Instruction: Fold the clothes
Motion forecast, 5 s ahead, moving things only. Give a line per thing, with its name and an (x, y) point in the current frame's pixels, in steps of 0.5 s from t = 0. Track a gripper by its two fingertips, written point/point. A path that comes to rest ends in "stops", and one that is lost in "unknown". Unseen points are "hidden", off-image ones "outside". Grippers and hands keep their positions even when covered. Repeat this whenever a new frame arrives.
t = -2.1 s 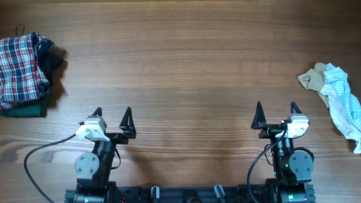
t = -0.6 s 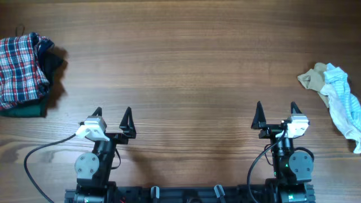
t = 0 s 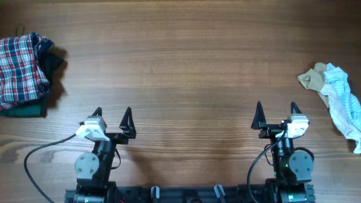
light blue striped baby pants: (345, 95) (345, 95) hidden (345, 95) (345, 95) (345, 95) (345, 95) (346, 93) (349, 87) (345, 67) (283, 48)
white and beige garment: (335, 104) (335, 104) (335, 104) (335, 104) (335, 104) (335, 104) (335, 104) (335, 104) (335, 103) (329, 97) (322, 90)
robot's right gripper: (260, 103)/(291, 103) (255, 104)/(284, 103) (289, 56)/(323, 66) (352, 59)/outside (340, 61)/outside (331, 67)/(359, 75) (330, 73)/(349, 79) (329, 77)/(349, 86) (338, 87)/(338, 87) outside outside

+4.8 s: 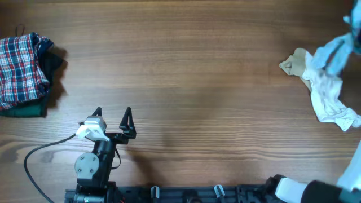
light blue striped baby pants: (337, 48) (221, 48) (179, 53) (148, 58) (152, 65) (166, 65) (185, 61) (205, 60) stops
robot's right gripper: outside (233, 14)/(233, 14) (166, 47)/(166, 47) (145, 35)/(145, 35) (147, 44)/(148, 44) (185, 37)/(185, 37) (234, 35)/(234, 35) (229, 54)/(255, 55) (230, 63)/(231, 63) (226, 59)/(226, 59) (222, 69)/(222, 69)

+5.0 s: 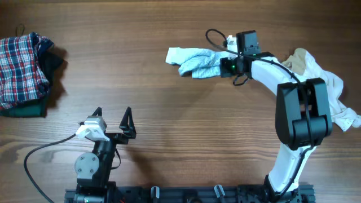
light blue striped baby pants: (205, 62) (202, 84) (202, 91) stops
robot's left gripper: (101, 108)/(128, 108) (101, 108)/(128, 108) (101, 108)/(128, 108) (107, 99)/(135, 106) (144, 72)/(166, 76) (165, 81)/(174, 84) (177, 88)/(177, 88) (175, 91)/(175, 91) (176, 88)/(176, 88) (180, 88)/(180, 88) (180, 91)/(180, 91)
robot's right gripper: (222, 69)/(222, 69) (196, 107)/(196, 107) (195, 108)/(195, 108) (194, 107)/(195, 107) (195, 105)/(195, 105) (195, 105)/(195, 105) (213, 65)/(214, 64) (225, 63)/(226, 62) stops

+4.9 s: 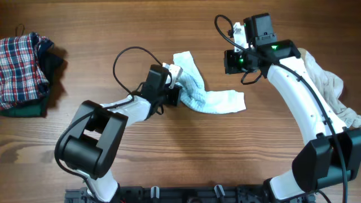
light blue striped baby pants: (200, 91) (200, 91) (200, 94) (200, 95) (200, 95) (200, 95) (201, 94) (206, 89) stops
robot's left gripper: (180, 90)/(180, 90) (178, 95)/(178, 95) (175, 103)/(175, 103) (175, 103)/(175, 103) (175, 103)/(175, 103) (175, 103)/(175, 103) (175, 103)/(175, 103) (175, 103)/(175, 103) (175, 100)/(175, 100) (175, 76)/(175, 76) (184, 65)/(184, 65)
robot's right gripper: (226, 63)/(226, 63) (209, 55)/(209, 55) (181, 66)/(181, 66) (175, 69)/(175, 69) (175, 73)/(175, 73) (177, 74)/(177, 74) (181, 73)/(181, 73) (218, 56)/(218, 56) (231, 52)/(231, 52) (236, 67)/(236, 67) (238, 80)/(238, 80)

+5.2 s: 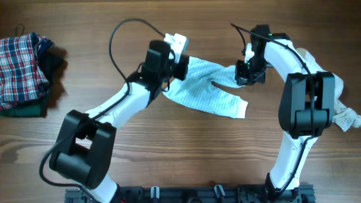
light blue striped baby pants: (207, 88) (208, 88) (208, 88) (208, 88) (208, 88) (207, 87) (198, 80) (186, 74) (178, 70) stops
robot's left gripper: (189, 56)/(189, 56) (192, 51)/(192, 51) (199, 47)/(199, 47) (197, 60)/(197, 60) (195, 66)/(195, 66) (191, 62)/(191, 62) (176, 56)/(176, 56) (161, 54)/(161, 54) (153, 53)/(153, 53) (146, 38)/(151, 38) (135, 37)/(144, 40)
robot's right gripper: (239, 85)/(239, 85) (241, 66)/(259, 70) (249, 68)/(267, 71) (248, 68)/(275, 72) (248, 57)/(275, 60) (248, 51)/(275, 54) stops

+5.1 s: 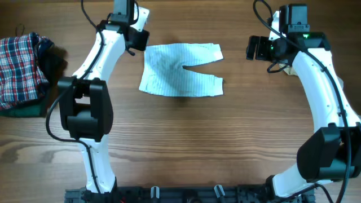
robot's left gripper: (137, 38)/(146, 41) (140, 48)/(150, 52) (137, 40)/(152, 46) (141, 47)/(154, 53) (145, 48)/(155, 52) (147, 47)/(153, 50) (149, 48)/(152, 49) (150, 48)/(151, 49) (152, 52)/(153, 52) (149, 50)/(149, 50) (148, 54)/(149, 55)
robot's right gripper: (248, 51)/(275, 54) (248, 51)/(275, 54) (248, 51)/(275, 54) (248, 43)/(276, 47) (246, 50)/(274, 53) (245, 63)/(255, 63) (219, 85)/(219, 85) (216, 91)/(216, 91) stops

